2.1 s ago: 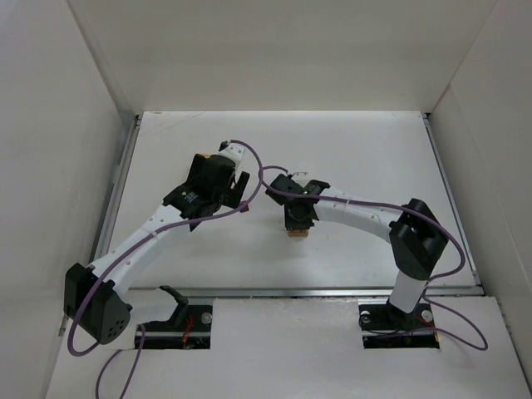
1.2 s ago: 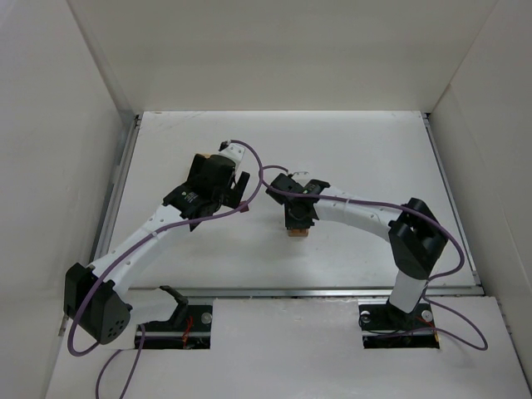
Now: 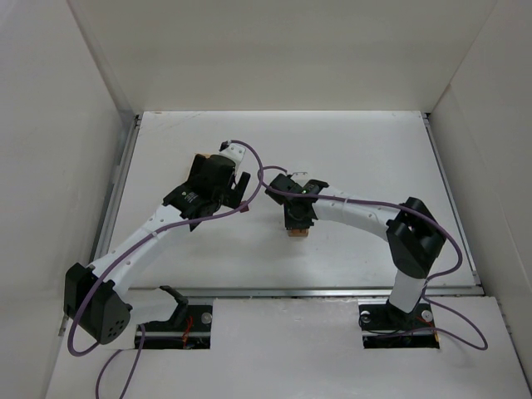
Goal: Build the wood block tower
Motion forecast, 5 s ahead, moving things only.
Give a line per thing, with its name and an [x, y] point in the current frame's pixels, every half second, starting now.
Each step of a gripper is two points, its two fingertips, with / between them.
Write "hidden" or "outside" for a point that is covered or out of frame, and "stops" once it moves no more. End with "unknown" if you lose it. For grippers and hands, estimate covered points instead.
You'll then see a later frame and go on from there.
robot's left gripper: [202, 180]/[233, 193] [202, 180]/[233, 193] [202, 181]/[233, 193] [202, 181]/[233, 193] [202, 181]/[233, 193] [202, 181]/[233, 193] [202, 181]/[233, 194] [203, 181]/[233, 194] [204, 182]/[234, 195] [212, 187]/[238, 201] [214, 194]/[237, 208]
robot's right gripper: [294, 227]/[298, 226] [293, 225]/[296, 225] [292, 225]/[296, 225] [293, 225]/[296, 225] [294, 225]/[298, 225] [294, 226]/[298, 225] [293, 226]/[300, 225] [292, 226]/[300, 225] [290, 218]/[298, 218] [311, 199]/[320, 200] [319, 221]/[327, 222]

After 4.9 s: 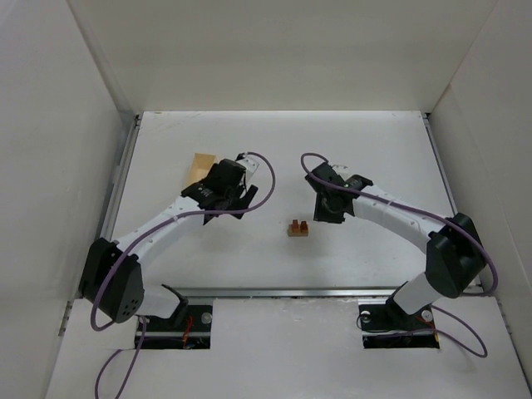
robot's right gripper: [320, 219]/[328, 220] [312, 224]/[320, 225] [309, 225]/[316, 226] [310, 224]/[317, 225] [307, 219]/[314, 219] [291, 217]/[299, 216] [292, 221]/[300, 220] [292, 222]/[300, 222] stops

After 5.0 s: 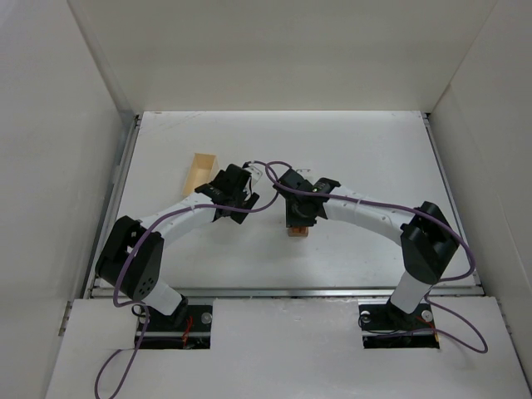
robot's left gripper: [216, 198]/[237, 213] [216, 200]/[236, 215] [216, 200]/[236, 215] [216, 200]/[236, 215] [216, 200]/[236, 215] [216, 200]/[236, 215] [219, 199]/[238, 213] [232, 200]/[248, 216] [234, 203]/[252, 209] [234, 208]/[248, 210] [241, 205]/[254, 205]
robot's right gripper: [291, 225]/[299, 224] [292, 226]/[299, 226] [291, 228]/[298, 227] [291, 228]/[298, 228] [289, 226]/[298, 225] [290, 224]/[298, 224] [292, 212]/[303, 212] [310, 191]/[322, 192] [310, 192]/[323, 192] stops

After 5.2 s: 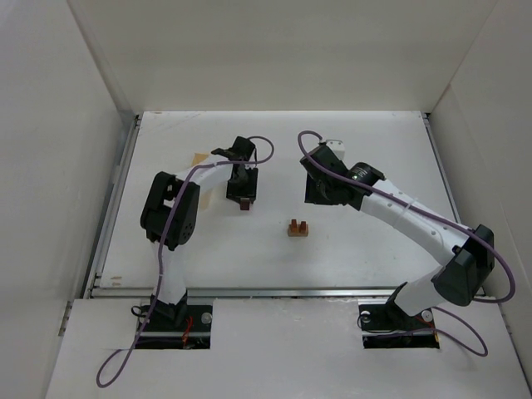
dark brown wood block: [244, 204] [242, 205] [240, 206] [239, 207] [237, 202] [252, 199] hidden hidden [298, 223] stops
robot's left gripper: [241, 202]/[252, 202] [240, 203]/[248, 203] [237, 204]/[246, 205] [237, 204]/[245, 205] [237, 198]/[244, 202] [268, 195]/[272, 203] [295, 210]/[297, 219] [305, 217]/[307, 226] [302, 222]/[304, 230] stops
robot's right gripper: [309, 196]/[322, 196] [308, 198]/[320, 198] [308, 198]/[320, 198] [308, 198]/[320, 198] [310, 196]/[322, 196] [360, 170]/[373, 174] [373, 178]/[387, 182] [376, 185]/[391, 189] [377, 190]/[391, 193] stops

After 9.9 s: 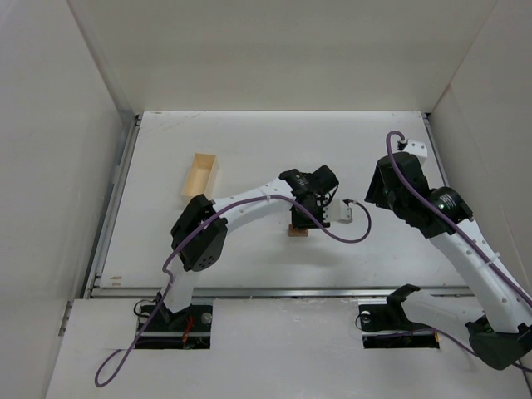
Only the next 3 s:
robot's left gripper: [303, 222]/[303, 230] [302, 219]/[302, 233] [301, 216]/[301, 233] [300, 214]/[301, 230] [300, 212]/[301, 230] [302, 207]/[305, 230] [205, 135]/[238, 151]
robot's right gripper: [371, 189]/[386, 193] [369, 188]/[385, 192] [368, 189]/[384, 193] [368, 189]/[384, 193] [368, 190]/[384, 193] [366, 186]/[389, 192] [383, 168]/[418, 180]

